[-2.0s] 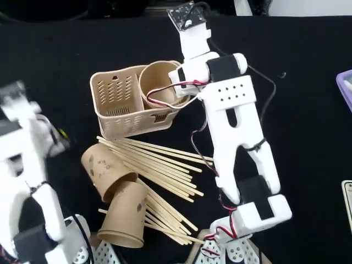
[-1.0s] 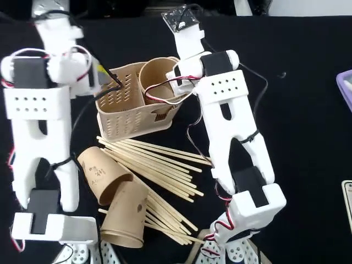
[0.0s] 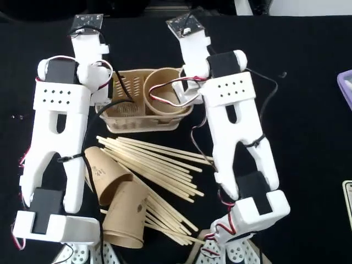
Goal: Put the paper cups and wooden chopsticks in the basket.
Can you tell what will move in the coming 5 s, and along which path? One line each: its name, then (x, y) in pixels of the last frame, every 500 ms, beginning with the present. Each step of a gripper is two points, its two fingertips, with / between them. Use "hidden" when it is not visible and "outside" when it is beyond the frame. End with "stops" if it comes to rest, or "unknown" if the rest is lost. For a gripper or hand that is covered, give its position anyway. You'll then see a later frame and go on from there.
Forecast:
brown paper cup: (166, 94) (163, 98) (165, 95) (164, 86) stops
wooden chopstick: (167, 148) (164, 141) stops
left gripper: (112, 86)/(99, 89) (112, 91)/(99, 94) (117, 80)/(93, 84) (120, 69)/(92, 74) (114, 75)/(85, 79) (108, 81)/(77, 84) (86, 104)/(55, 108) (67, 135)/(43, 141) (58, 150)/(40, 159) stops
right gripper: (184, 98)/(190, 96) (180, 102)/(187, 100) (183, 99)/(189, 97) (178, 82)/(196, 76) (196, 79)/(219, 72) (213, 75)/(242, 67) (190, 137)/(213, 126) (152, 175)/(167, 157) (127, 189)/(138, 170) (120, 188)/(129, 172) (119, 186)/(126, 174)

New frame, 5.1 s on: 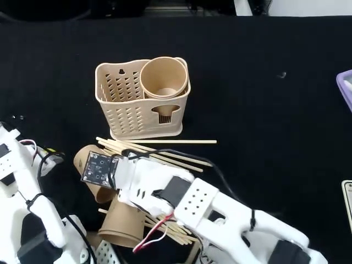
brown paper cup: (101, 173) (96, 177) (114, 188) (136, 140) (156, 92) (160, 70) (161, 75) (163, 82) stops
brown paper cup: (125, 215) (125, 221) (152, 230) (148, 230) (134, 227) stops
left gripper: (57, 152)/(41, 161) (57, 152)/(41, 161) (57, 152)/(42, 161) (58, 153)/(43, 161) (58, 154)/(44, 162) (59, 155)/(44, 162) (61, 155)/(44, 162) (76, 165)/(48, 168) (87, 175)/(67, 163) (121, 208)/(109, 187) (139, 238)/(133, 213)
right gripper: (119, 186)/(125, 175) (114, 188)/(119, 180) (128, 184)/(132, 177) (153, 132)/(160, 126) (175, 71)/(184, 65) (176, 50)/(185, 47) (173, 53)/(181, 50) (207, 64)/(231, 59) (229, 110)/(249, 108) (227, 125)/(245, 123) (234, 128)/(248, 127)

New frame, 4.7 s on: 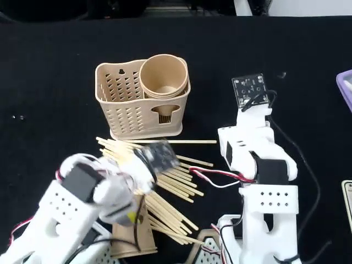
brown paper cup: (133, 227) (134, 227) (134, 227) (134, 227) (131, 225) (124, 224) (119, 227) (118, 227) (118, 228) (118, 223) (121, 197)
left gripper: (135, 221)/(125, 197) (142, 249)/(139, 224) (146, 252)/(140, 228) (149, 253)/(141, 228) (147, 239)/(138, 219) (144, 231)/(135, 214) (149, 240)/(136, 221) (154, 238)/(137, 220) (155, 236)/(137, 222) (154, 227)/(134, 219) (143, 192)/(128, 185)
right gripper: (227, 131)/(243, 129) (239, 127)/(252, 125) (254, 126)/(266, 126) (264, 127)/(275, 128) (265, 127)/(276, 128) (265, 127)/(276, 128) (265, 127)/(276, 128) (265, 127)/(276, 128) (265, 127)/(276, 128) (264, 126)/(275, 127) (257, 125)/(267, 126)

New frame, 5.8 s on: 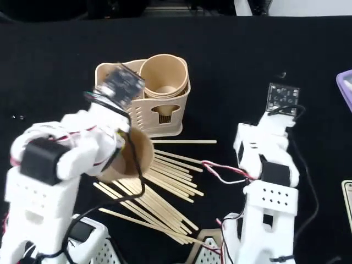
brown paper cup: (125, 155) (138, 105) (150, 55) (151, 50) (152, 63) (161, 74) (163, 76) stops
left gripper: (124, 135)/(119, 131) (126, 91)/(120, 87) (128, 46)/(122, 44) (128, 42)/(122, 40) (130, 54)/(123, 53) (148, 51)/(123, 51) (154, 65)/(125, 61) (161, 75)/(129, 70) (164, 66)/(131, 62) (133, 55)/(105, 55) (85, 94)/(65, 95)
right gripper: (245, 123)/(255, 123) (242, 125)/(251, 125) (238, 126)/(247, 126) (238, 127)/(246, 127) (238, 127)/(246, 127) (238, 127)/(246, 127) (238, 127)/(246, 127) (238, 127)/(246, 127) (238, 127)/(246, 127) (238, 127)/(246, 127) (220, 139)/(231, 137)

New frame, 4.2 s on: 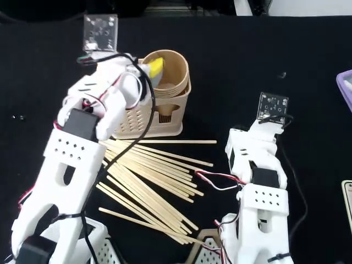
bunch of wooden chopsticks: (147, 202) (147, 202) (147, 202) (147, 202) (147, 201) (148, 196) (150, 187) stops
left gripper: (163, 58)/(131, 55) (114, 53)/(88, 55) (74, 127)/(59, 129) (74, 158)/(62, 162) (61, 162)/(52, 168) (49, 163)/(42, 170) (45, 164)/(39, 170) (45, 164)/(39, 170) (45, 164)/(39, 170) (45, 164)/(39, 170) (43, 165)/(36, 172)
right gripper: (238, 127)/(246, 127) (238, 127)/(246, 127) (203, 151)/(216, 146) (167, 202)/(177, 186) (154, 216)/(162, 195) (150, 212)/(158, 193) (154, 198)/(161, 186) (151, 206)/(158, 193) (149, 214)/(155, 199) (146, 222)/(152, 206) (146, 220)/(152, 203)

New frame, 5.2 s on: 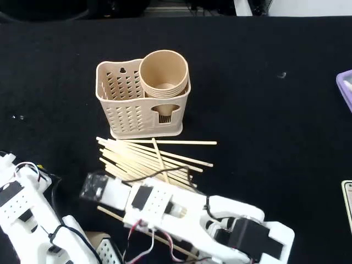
wooden chopstick: (147, 233) (147, 233) (147, 233) (148, 232) hidden hidden hidden hidden (147, 147) (138, 121) (126, 88)
left gripper: (42, 166)/(35, 173) (42, 166)/(35, 173) (37, 168)/(30, 175) (22, 177)/(16, 183) (11, 184)/(5, 190) (11, 184)/(5, 190) (11, 184)/(5, 190) (11, 184)/(5, 190) (15, 178)/(10, 185) (36, 172)/(29, 178) (61, 166)/(52, 171)
right gripper: (145, 219)/(152, 202) (148, 214)/(154, 201) (146, 227)/(150, 211) (144, 236)/(147, 219) (146, 222)/(150, 212) (147, 220)/(150, 212) (146, 215)/(148, 209) (144, 206)/(147, 201) (139, 155)/(143, 151) (130, 117)/(135, 113) (120, 84)/(126, 80)

